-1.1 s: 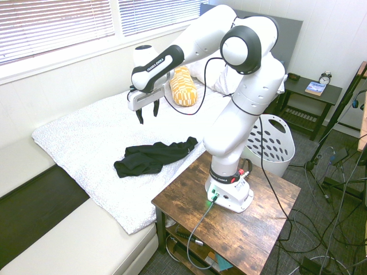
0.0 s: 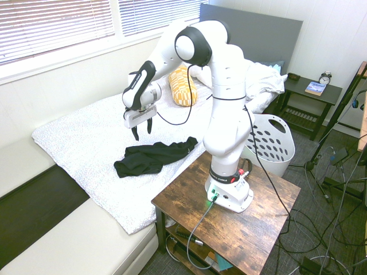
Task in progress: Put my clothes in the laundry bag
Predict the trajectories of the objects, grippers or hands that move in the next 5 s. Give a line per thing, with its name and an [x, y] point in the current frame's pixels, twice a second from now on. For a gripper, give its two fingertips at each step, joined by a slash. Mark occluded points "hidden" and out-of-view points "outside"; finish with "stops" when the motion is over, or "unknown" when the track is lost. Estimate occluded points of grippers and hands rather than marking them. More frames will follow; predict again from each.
black garment: [154, 157] [154, 157] [154, 157] [154, 157] [154, 157] [154, 157] [155, 156] [155, 150] [160, 133] [185, 105] [216, 73]
robot gripper: [138, 140]/[149, 133] [137, 151]/[147, 143] [137, 162]/[146, 152] [137, 171]/[144, 160] [138, 170]/[143, 163] [139, 166]/[141, 162] [140, 160]/[142, 158] [144, 145]/[147, 143] [153, 113]/[155, 112] [181, 78]/[183, 77] [216, 42]/[218, 41]

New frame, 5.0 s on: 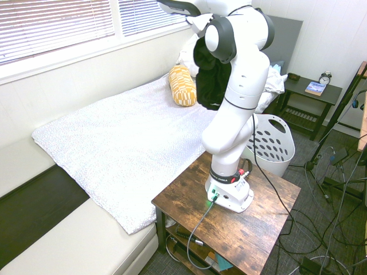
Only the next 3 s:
black garment: [216, 73] [264, 98] [263, 128] hidden hidden hidden hidden
robot gripper: [216, 42]/[218, 41] [262, 60]/[264, 59] [259, 100]/[262, 97] [241, 110]/[249, 104] [212, 112]/[221, 104] [177, 112]/[187, 105] [147, 112]/[159, 105]

